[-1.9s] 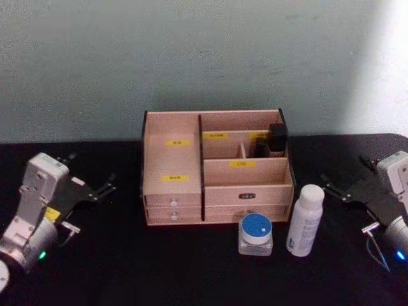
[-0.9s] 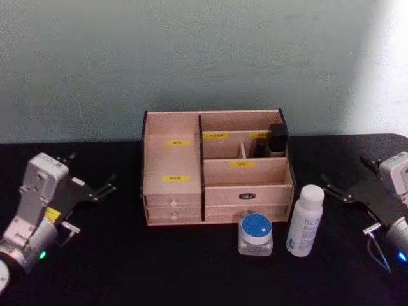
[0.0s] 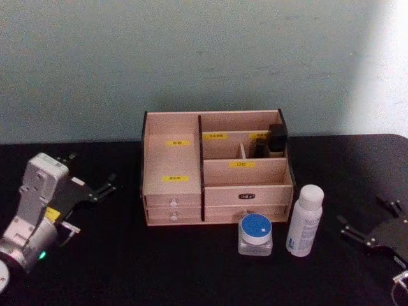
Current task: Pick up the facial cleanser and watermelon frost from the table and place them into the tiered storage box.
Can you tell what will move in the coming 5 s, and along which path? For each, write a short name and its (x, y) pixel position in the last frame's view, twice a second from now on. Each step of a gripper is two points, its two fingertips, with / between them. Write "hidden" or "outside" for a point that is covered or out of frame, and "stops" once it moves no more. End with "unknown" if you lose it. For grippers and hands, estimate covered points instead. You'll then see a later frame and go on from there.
white cleanser bottle: (305, 221) (305, 221) (305, 221) (305, 221) (305, 221) (305, 221) (307, 219) (309, 212) (302, 176) (275, 134) (249, 115)
robot's right gripper: (341, 217)/(379, 197) (317, 237)/(352, 215) (300, 233)/(333, 212) (291, 220)/(323, 201) (288, 219)/(320, 199) (290, 217)/(319, 200) (294, 214)/(314, 202) (297, 206)/(317, 194) (289, 169)/(309, 156) (262, 124)/(281, 113) (237, 107)/(256, 96)

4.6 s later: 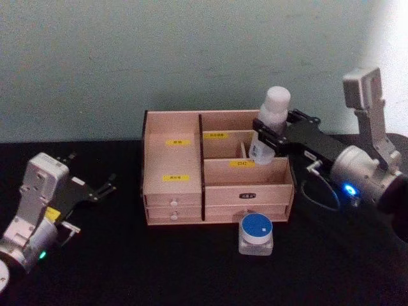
white cleanser bottle: (270, 126) (244, 113) (237, 118) (232, 125) (231, 133) (231, 139) (230, 140) stops
robot's right gripper: (258, 120)/(277, 108) (233, 106)/(251, 96) (225, 111)/(243, 101) (220, 119)/(237, 109) (220, 128)/(237, 118) (220, 134)/(236, 124) (219, 135)/(236, 125) (215, 138)/(241, 123) (215, 134)/(244, 117) (230, 122)/(260, 103) (253, 178)/(282, 154)

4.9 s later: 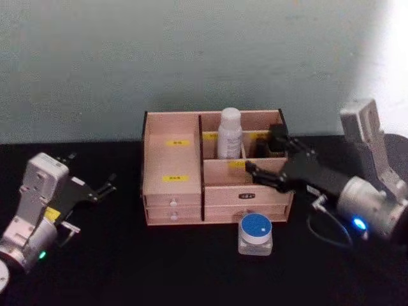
clear jar with blue lid: (256, 235) (256, 235) (256, 235) (256, 235) (256, 235) (256, 235) (256, 235) (256, 235) (255, 229) (253, 218) (249, 194)
robot's right gripper: (249, 164)/(279, 141) (259, 215)/(286, 190) (256, 234)/(282, 209) (252, 240)/(277, 214) (248, 238)/(273, 212) (244, 238)/(269, 212) (244, 239)/(268, 213) (244, 239)/(268, 213) (247, 235)/(264, 216) (247, 228)/(265, 209) (245, 194)/(263, 173)

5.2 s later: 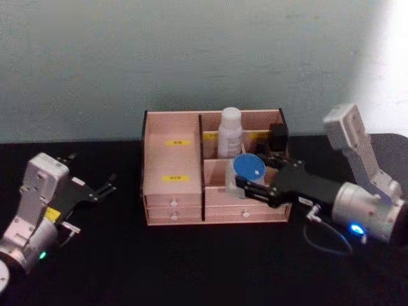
clear jar with blue lid: (245, 176) (215, 146) (185, 137) (180, 143) (181, 149) (181, 152) stops
robot's right gripper: (239, 174)/(257, 155) (209, 145)/(228, 126) (177, 135)/(195, 118) (171, 140)/(189, 124) (173, 148)/(191, 133) (173, 150)/(190, 135) (171, 152)/(193, 133) (170, 153)/(195, 132) (173, 121)/(200, 100) (227, 82)/(259, 62) (294, 93)/(332, 81)

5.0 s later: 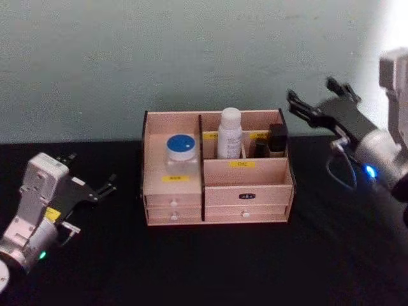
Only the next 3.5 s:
robot's right gripper: (294, 93)/(332, 81) (312, 130)/(350, 122) (308, 145)/(345, 138) stops

